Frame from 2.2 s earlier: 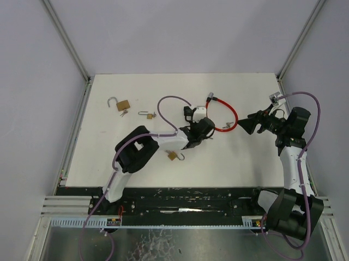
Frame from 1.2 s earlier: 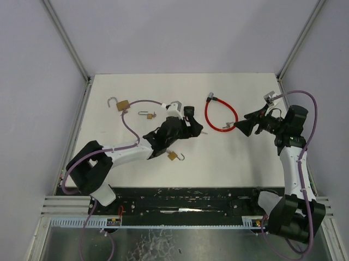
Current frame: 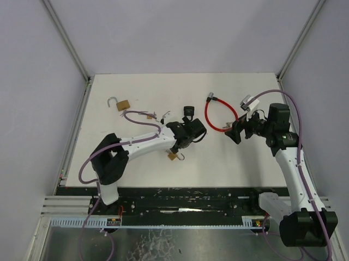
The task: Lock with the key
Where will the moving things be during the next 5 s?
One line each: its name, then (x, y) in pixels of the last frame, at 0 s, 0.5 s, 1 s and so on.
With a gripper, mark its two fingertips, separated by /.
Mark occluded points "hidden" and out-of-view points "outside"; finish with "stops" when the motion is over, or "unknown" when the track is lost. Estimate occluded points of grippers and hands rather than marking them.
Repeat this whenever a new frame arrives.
medium brass padlock: (175, 156) (175, 156) (175, 156) (175, 156) (177, 156) (182, 152) (193, 148) (206, 147) (211, 148) (213, 148) (214, 149)
robot's left gripper: (177, 146)/(192, 135) (170, 153)/(182, 140) (166, 160)/(177, 149) (170, 158)/(177, 152) (172, 158)/(179, 153) (176, 157)/(180, 154) (189, 144)/(194, 141) (201, 149)/(206, 146) (208, 149)/(213, 147) (209, 151)/(214, 148) (211, 151)/(216, 149)
robot's right gripper: (225, 132)/(237, 120) (228, 132)/(241, 120) (229, 133)/(242, 122) (229, 134)/(242, 122) (229, 134)/(241, 122) (227, 136)/(238, 124) (219, 152)/(225, 135) (219, 157)/(223, 137) (219, 161)/(217, 145) (219, 156)/(217, 148) (218, 152)/(217, 151)

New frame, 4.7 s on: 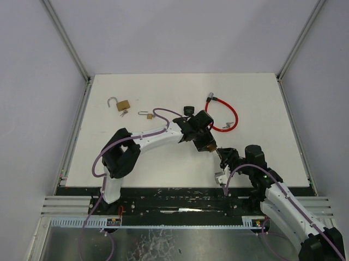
medium brass padlock: (214, 148) (214, 149) (217, 150) (221, 143) (221, 142) (220, 148) (219, 151) (218, 152) (218, 152) (218, 150) (217, 149)
silver keys on ring: hidden hidden hidden hidden (213, 149) (213, 152) (213, 155) (212, 156) hidden (210, 157) hidden
robot's left gripper: (210, 151)/(215, 148) (212, 152)/(217, 149) (207, 152)/(219, 144) (190, 136)/(202, 134) (188, 126)/(197, 145) (213, 140)/(213, 156) (220, 154)/(218, 164) (222, 155)/(220, 163) (223, 156)/(222, 157) (222, 154)/(221, 155) (220, 152)/(220, 153)
robot's right gripper: (218, 154)/(217, 150) (218, 152)/(218, 151) (219, 151)/(219, 151) (222, 144)/(222, 143) (219, 139)/(220, 138) (220, 147)/(220, 146) (220, 150)/(220, 149) (219, 150)/(219, 150) (218, 152)/(218, 151) (221, 156)/(225, 135) (223, 155)/(224, 138)

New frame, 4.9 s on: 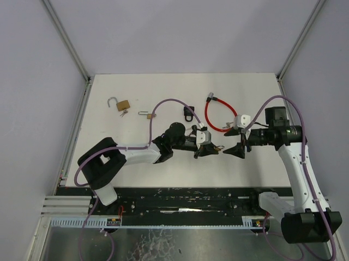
robot's right gripper: (223, 152)/(224, 135) (224, 159)/(223, 139) (224, 157)/(223, 143) (222, 153)/(221, 147) (220, 153)/(220, 150) (220, 152)/(220, 151) (221, 150)/(221, 149) (220, 151)/(220, 150) (219, 151)/(219, 150) stops

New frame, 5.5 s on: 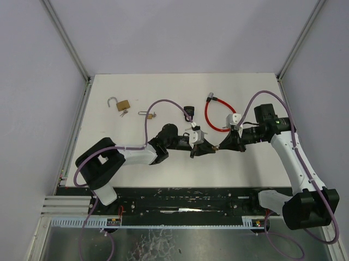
medium brass padlock: (215, 148) (212, 152) (210, 155) (208, 156) (205, 155) (202, 153) (200, 152) (198, 152) (204, 146) (215, 142) (222, 140)
silver keys on ring: hidden hidden hidden hidden hidden hidden (194, 161) (192, 161) (199, 152) (209, 147) (216, 144)
robot's left gripper: (217, 151)/(217, 152) (213, 155)/(213, 157) (212, 158)/(212, 160) (210, 157)/(210, 158) (208, 157)/(208, 158) (204, 156)/(204, 157) (202, 153)/(202, 154) (201, 154)/(201, 155) (205, 146)/(205, 149) (201, 122)/(204, 135) (205, 143)/(207, 153)
robot's right gripper: (219, 148)/(219, 147) (215, 152)/(215, 152) (213, 156)/(213, 155) (211, 156)/(211, 156) (208, 155)/(208, 154) (203, 153)/(203, 153) (200, 151)/(200, 151) (197, 152)/(197, 152) (202, 147)/(202, 146) (218, 139)/(218, 139) (225, 139)/(225, 138)

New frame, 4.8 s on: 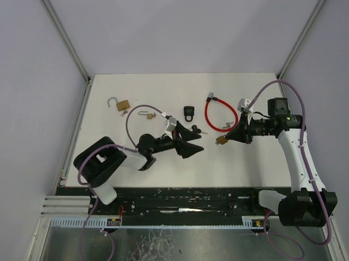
medium brass padlock: (222, 140) (222, 142) (221, 142) (221, 142) (224, 141) (231, 140) (237, 138) (239, 139) (238, 143) (236, 146) (233, 149)
silver keys on ring: (216, 143) (215, 146) (214, 148) (214, 149) (215, 148) (217, 146) (219, 143) (221, 144) (224, 147) (226, 150) (224, 152)
robot's left gripper: (202, 136)/(204, 146) (208, 142)/(210, 149) (215, 145)/(217, 151) (218, 146)/(219, 148) (218, 146)/(218, 146) (214, 145)/(214, 145) (218, 142)/(218, 142) (224, 147)/(224, 147) (226, 149)/(227, 149) (226, 150)/(227, 151) (219, 147)/(222, 150)
robot's right gripper: (225, 137)/(225, 137) (224, 139)/(224, 139) (224, 140)/(224, 139) (224, 140)/(224, 140) (226, 138)/(226, 138) (239, 129)/(240, 129) (242, 130)/(242, 129) (241, 138)/(241, 137) (239, 141)/(239, 141) (238, 144)/(238, 144) (235, 146)/(235, 146)

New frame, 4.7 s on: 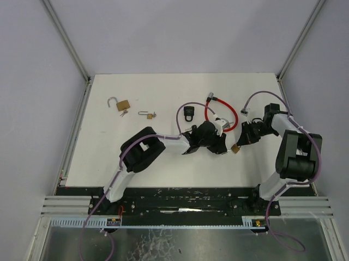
robot's left gripper: (224, 149)/(227, 151) (215, 136)/(220, 141) (181, 91)/(195, 96) (152, 90)/(163, 84) (144, 96)/(147, 92) (141, 110)/(145, 104) (140, 115)/(144, 108) (141, 116)/(143, 113) (142, 115)/(143, 113) (147, 116)/(148, 115) (155, 113)/(155, 113)
robot's right gripper: (238, 144)/(238, 144) (230, 148)/(234, 146) (238, 134)/(246, 129) (232, 124)/(240, 114) (228, 133)/(234, 124) stops

